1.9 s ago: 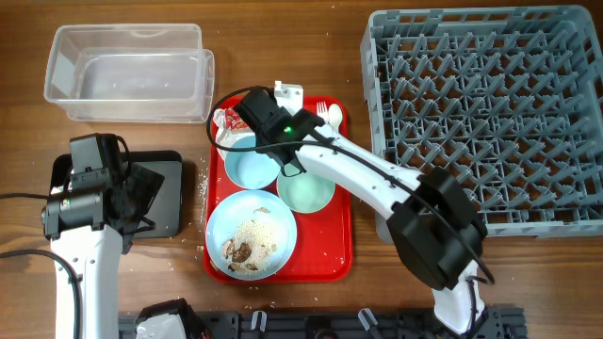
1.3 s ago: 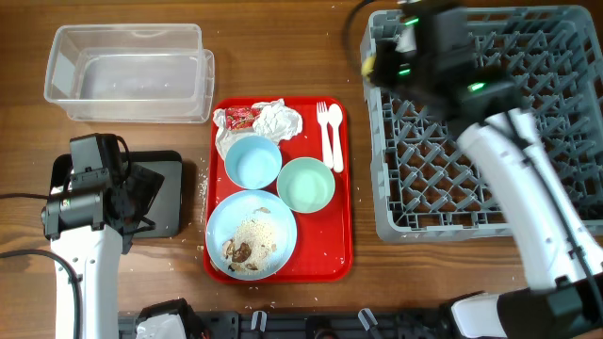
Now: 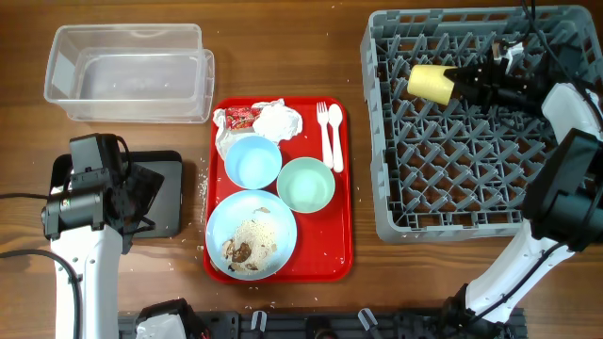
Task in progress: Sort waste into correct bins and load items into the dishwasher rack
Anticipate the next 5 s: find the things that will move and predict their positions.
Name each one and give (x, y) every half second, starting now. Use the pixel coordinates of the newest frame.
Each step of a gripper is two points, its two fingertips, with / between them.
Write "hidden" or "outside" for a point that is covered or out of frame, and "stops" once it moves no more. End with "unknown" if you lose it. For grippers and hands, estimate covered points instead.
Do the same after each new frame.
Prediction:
yellow cup: (431, 84) (443, 87) (450, 102) (451, 105) (454, 110) (456, 109) (457, 109) (457, 108) (454, 107) stops
robot's right gripper: (446, 75)/(446, 75) (468, 77)/(470, 87) (473, 69)/(478, 76) (445, 86)/(445, 86) (469, 102)/(469, 102) (347, 105)/(386, 106) (361, 111)/(384, 109) (369, 109)/(378, 108) (371, 109)/(374, 109) (368, 106)/(374, 106) (355, 101)/(386, 101)

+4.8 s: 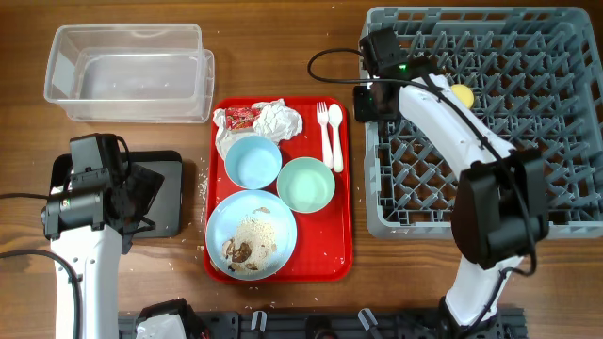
robot's right gripper: (363, 112)/(380, 112) (302, 117)/(331, 111) (219, 162)/(267, 152) (235, 158)/(284, 149) (254, 149)/(304, 135) (279, 188)/(300, 182) (273, 197)/(292, 192) (272, 195)/(292, 190) (272, 192)/(293, 187) (278, 193)/(293, 190) (275, 196)/(288, 192)

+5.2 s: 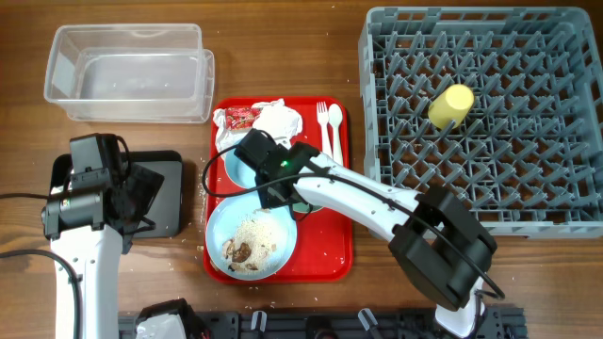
green bowl: (305, 185) (310, 188) (329, 168) (453, 123) (416, 133) (416, 139) (415, 132) (414, 132) (418, 137) (429, 152) (438, 163)
robot's right gripper: (276, 195)/(286, 193) (285, 196)/(285, 196) (304, 164)/(305, 164) (436, 114)/(437, 114) (414, 126)/(414, 126) (422, 127)/(422, 127) (420, 122)/(420, 122) (420, 115)/(420, 115) (428, 118)/(429, 121) (486, 129)/(496, 141) (418, 133)/(424, 135)

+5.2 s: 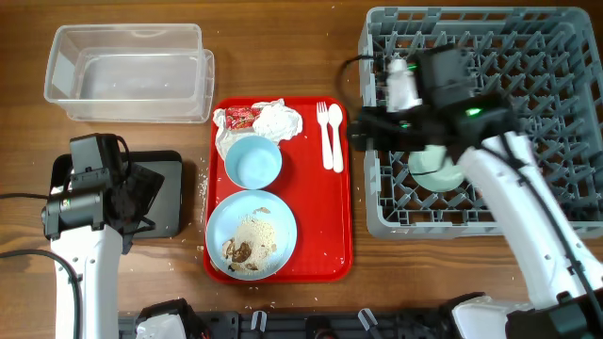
plastic fork: (325, 135) (325, 135) (325, 135) (324, 135) (334, 118) (391, 75) (423, 59) (398, 84) hidden (398, 84) (398, 84)
robot's right gripper: (349, 132)/(385, 134) (305, 119)/(340, 117) (312, 120)/(328, 120) (316, 132)/(331, 132) (322, 133)/(326, 133) (428, 46)/(433, 47) (435, 34)/(444, 34) (394, 49)/(418, 49) (310, 114)/(336, 115) (317, 130)/(339, 132) (327, 135)/(330, 135)

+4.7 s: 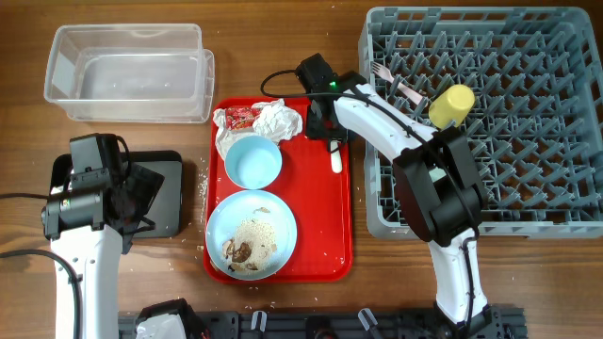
white plastic spoon: (334, 137) (331, 137) (427, 49) (418, 57) (410, 66) (403, 73) stops
robot's left gripper: (124, 231)/(147, 185) (124, 231)/(147, 185) (124, 231)/(147, 185) (124, 231)/(147, 185) (124, 231)/(147, 185) (124, 231)/(147, 185) (172, 218)/(191, 173) (224, 187)/(259, 164) (254, 158)/(281, 149) (238, 110)/(280, 102) (238, 107)/(275, 102)
robot's right gripper: (321, 134)/(338, 135) (331, 133)/(334, 133) (424, 34)/(430, 34) (410, 60)/(425, 60) (458, 23)/(508, 45) (556, 45)/(600, 85) stops

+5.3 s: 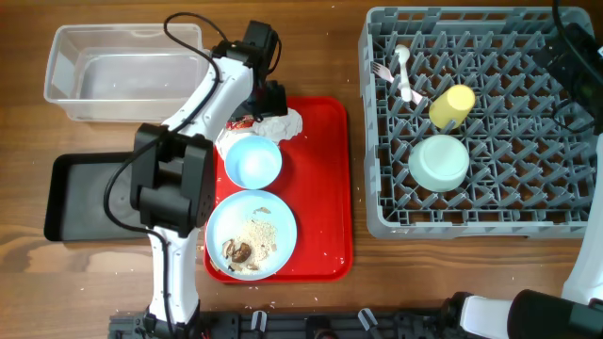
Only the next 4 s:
crumpled white napkin: (278, 122) (277, 123) (278, 122) (273, 113) (208, 93) (143, 73) stops
red wrapper: (245, 119) (246, 122) (248, 122) (249, 119) (253, 117) (256, 115) stops
robot's left gripper: (244, 118)/(279, 114) (251, 124)/(275, 122) (263, 125)/(263, 125) (261, 108)/(261, 108) (213, 50)/(213, 50) (128, 45)/(131, 41) (170, 61)/(184, 50) (239, 91)/(272, 84) (245, 114)/(275, 108)

